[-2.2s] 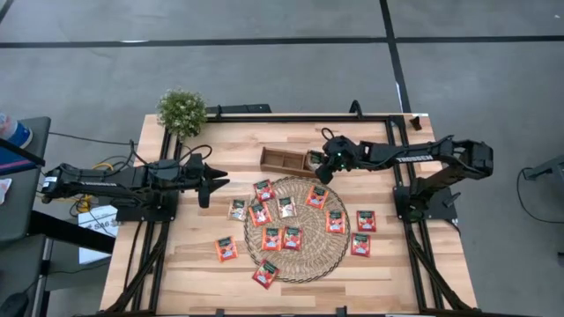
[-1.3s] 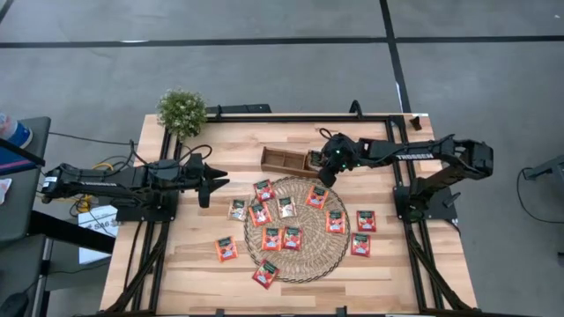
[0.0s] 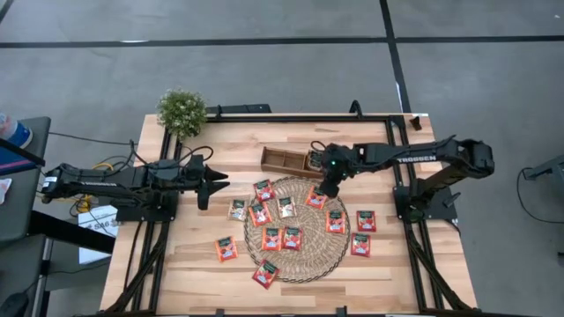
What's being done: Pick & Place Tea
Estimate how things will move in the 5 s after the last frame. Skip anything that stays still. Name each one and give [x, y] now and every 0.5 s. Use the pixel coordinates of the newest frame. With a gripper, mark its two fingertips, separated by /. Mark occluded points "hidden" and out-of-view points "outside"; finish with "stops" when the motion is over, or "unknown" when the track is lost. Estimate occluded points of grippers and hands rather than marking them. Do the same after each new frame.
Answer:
robot's right gripper: [324, 176]/[324, 175] [324, 178]/[324, 178] [322, 173]/[322, 173] [324, 170]/[324, 170] [322, 168]/[322, 168] [316, 198]/[316, 198] [301, 211]/[301, 211] [289, 206]/[289, 204] [291, 205]/[292, 197] [288, 201]/[288, 192] [288, 204]/[288, 197]

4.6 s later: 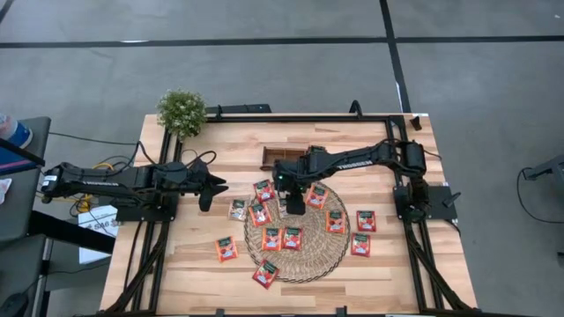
silver tea bag: [286, 207] [286, 207] [287, 209] [293, 193] [298, 178] [304, 163] [313, 163] stops
robot's right gripper: [288, 200]/[288, 192] [288, 205]/[287, 197] [289, 205]/[289, 200] [287, 198]/[287, 197] [295, 180]/[296, 179] [313, 156]/[313, 156] [319, 157]/[319, 157] stops

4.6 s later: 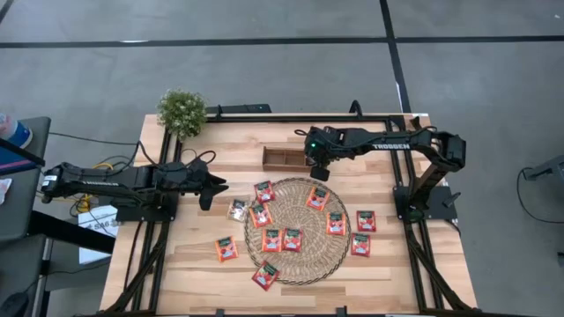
silver tea bag: [238, 210] [238, 210] [238, 210] [238, 210] [238, 210] [238, 210] [238, 210] [238, 210] [238, 210] [238, 210] [241, 196]
robot's left gripper: [227, 181]/[229, 186] [227, 181]/[229, 186] [227, 181]/[229, 186] [227, 183]/[229, 188] [234, 185]/[236, 190] [237, 198]/[239, 204] [242, 195]/[242, 202] [241, 199]/[240, 206] [241, 200]/[240, 207] [238, 204]/[237, 206] [234, 191]/[234, 191]
robot's right gripper: [315, 156]/[315, 156] [317, 157]/[318, 154] [327, 155]/[329, 150] [347, 156]/[348, 152] [351, 176]/[351, 176] [348, 181]/[348, 180] stops

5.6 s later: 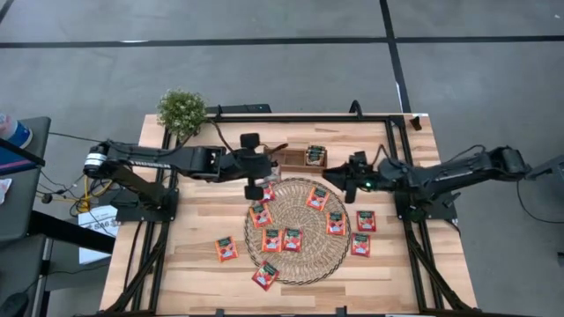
silver tea bag: [272, 174] [275, 175] [277, 176] [278, 176] [279, 177] [282, 174] [289, 167] [309, 151] [316, 154] stops
robot's left gripper: [273, 162]/[273, 162] [278, 165]/[278, 165] [277, 164]/[277, 164] [277, 165]/[277, 165] [278, 167]/[278, 167] [278, 169]/[278, 169] [274, 157]/[274, 164] [249, 166]/[251, 174] [240, 166]/[244, 172] [229, 161]/[234, 166] [228, 162]/[232, 167]
robot's right gripper: [321, 175]/[322, 171] [292, 167]/[294, 160] [277, 169]/[279, 162] [279, 168]/[280, 165] [280, 165]/[280, 164] [281, 164]/[281, 164] [286, 160]/[286, 160] [312, 144]/[312, 144] [320, 148]/[320, 148] stops

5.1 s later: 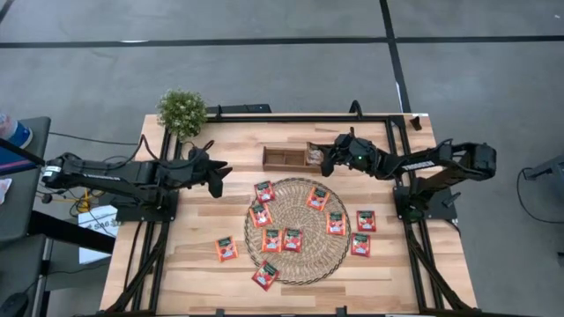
robot's right gripper: [317, 146]/[317, 146] [317, 150]/[317, 150] [317, 151]/[317, 151] [316, 153]/[319, 150] [316, 148]/[320, 144] [316, 145]/[320, 141] [318, 150]/[321, 146] [320, 152]/[323, 148] [331, 155]/[334, 150] [358, 192]/[360, 187] [370, 212]/[370, 206]

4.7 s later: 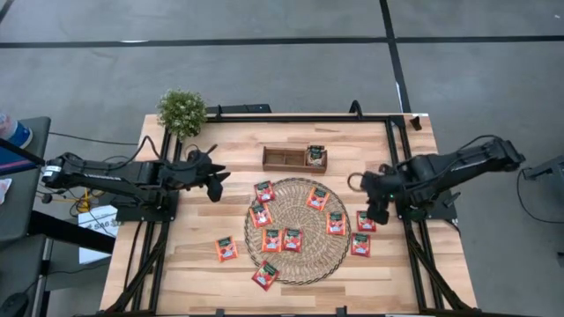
robot's left gripper: [227, 168]/[231, 173] [231, 175]/[235, 181] [234, 177]/[238, 182] [234, 175]/[239, 180] [235, 175]/[239, 181] [235, 175]/[239, 181] [238, 173]/[242, 178] [248, 163]/[251, 169] [255, 153]/[258, 158] [260, 156]/[261, 161] [268, 159]/[269, 164]
robot's right gripper: [367, 203]/[368, 197] [367, 215]/[368, 210] [364, 213]/[365, 208] [364, 217]/[365, 212] [363, 218]/[364, 214] [365, 213]/[365, 213] [344, 181]/[344, 181] [301, 162]/[301, 162] [270, 160]/[270, 160] stops

